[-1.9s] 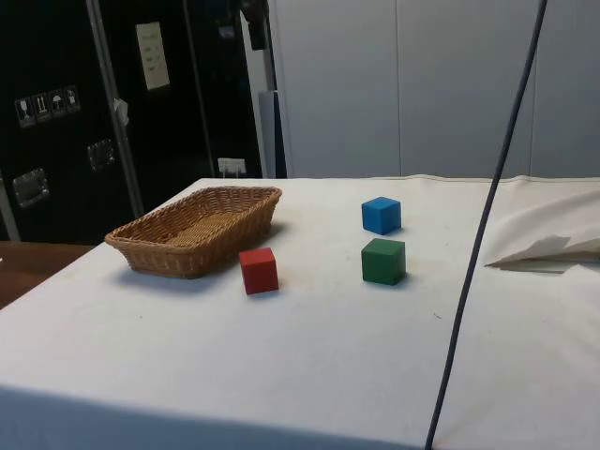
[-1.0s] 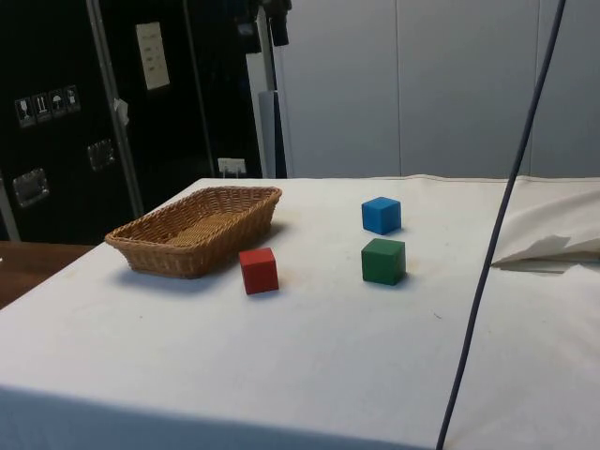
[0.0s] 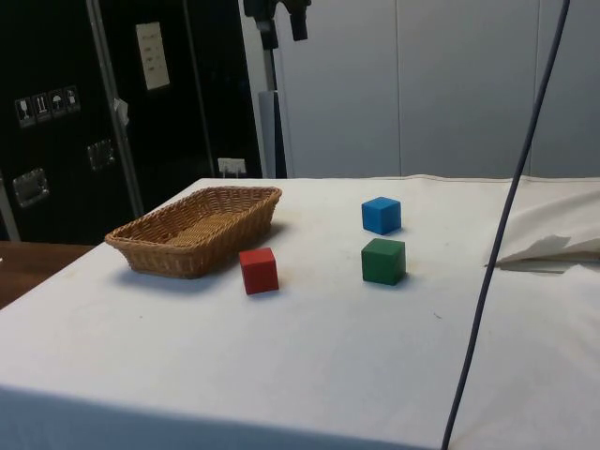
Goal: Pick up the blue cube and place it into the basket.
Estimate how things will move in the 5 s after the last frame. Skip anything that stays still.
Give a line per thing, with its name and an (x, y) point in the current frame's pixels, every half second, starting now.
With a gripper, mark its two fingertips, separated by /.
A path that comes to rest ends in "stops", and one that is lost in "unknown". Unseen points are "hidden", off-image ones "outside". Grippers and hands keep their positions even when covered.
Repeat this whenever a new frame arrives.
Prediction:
robot gripper: (271, 48)/(300, 38) (271, 50)/(303, 38) (271, 53)/(306, 37) (277, 72)/(313, 57) (290, 90)/(326, 77) (312, 103)/(346, 91) (321, 124)/(356, 111) (325, 134)/(361, 121) (344, 151)/(380, 138) (353, 170)/(388, 155) (362, 188)/(396, 172)

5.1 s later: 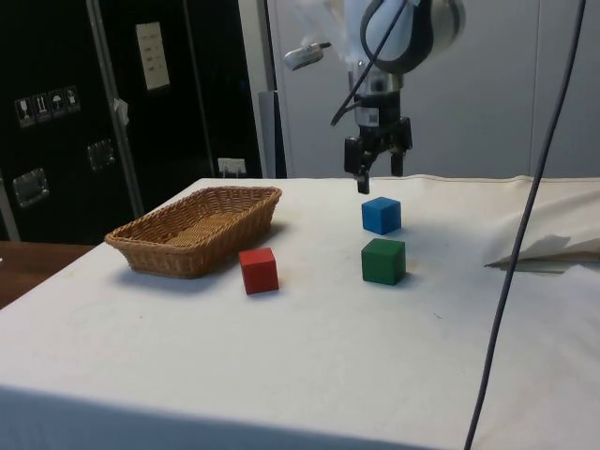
blue cube: (382, 216) (382, 216) (382, 216) (382, 216) (382, 215) (387, 211) (382, 203) (376, 176) (369, 151) (355, 134) (338, 119)
robot gripper: (364, 192)/(397, 175) (364, 201)/(397, 183) (363, 212)/(397, 192) (364, 222)/(398, 201) (370, 225)/(401, 205) (376, 222)/(397, 206) (372, 215)/(394, 199) (364, 186)/(386, 172) (358, 160)/(380, 147) (344, 144)/(365, 130) (327, 128)/(349, 115)

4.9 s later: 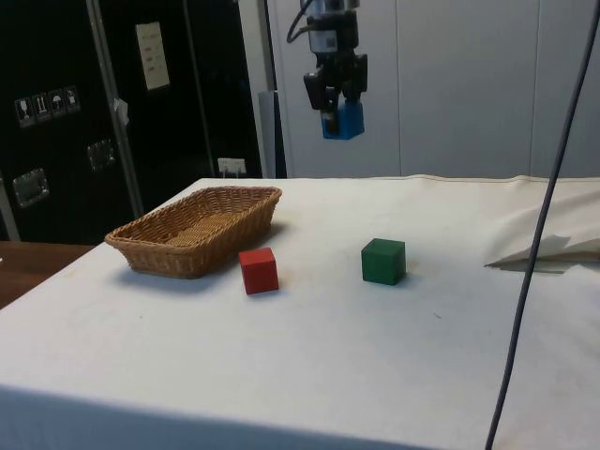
blue cube: (342, 121) (320, 112) (284, 122) (251, 137) (227, 155) (214, 174) (206, 193) (202, 209) (202, 217) (204, 222) (204, 222)
robot gripper: (332, 130)/(353, 117) (308, 121)/(330, 108) (272, 130)/(295, 118) (239, 145)/(262, 133) (215, 165)/(237, 152) (202, 185)/(224, 171) (194, 204)/(216, 189) (191, 220)/(213, 204) (190, 228)/(213, 210) (184, 226)/(218, 207) (176, 200)/(213, 183)

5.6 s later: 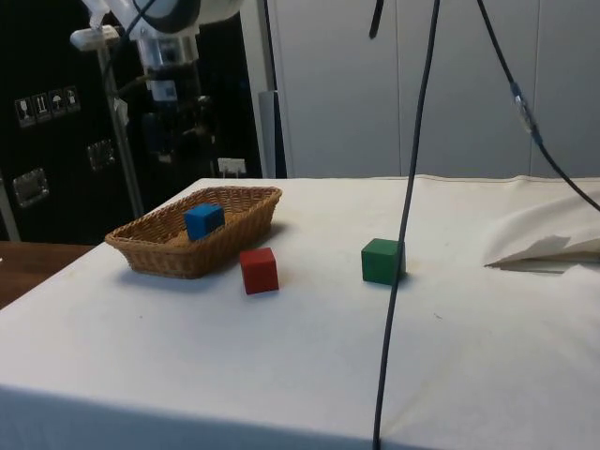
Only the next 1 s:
robot gripper: (167, 168)/(206, 154) (160, 152)/(200, 140) (153, 136)/(193, 126)

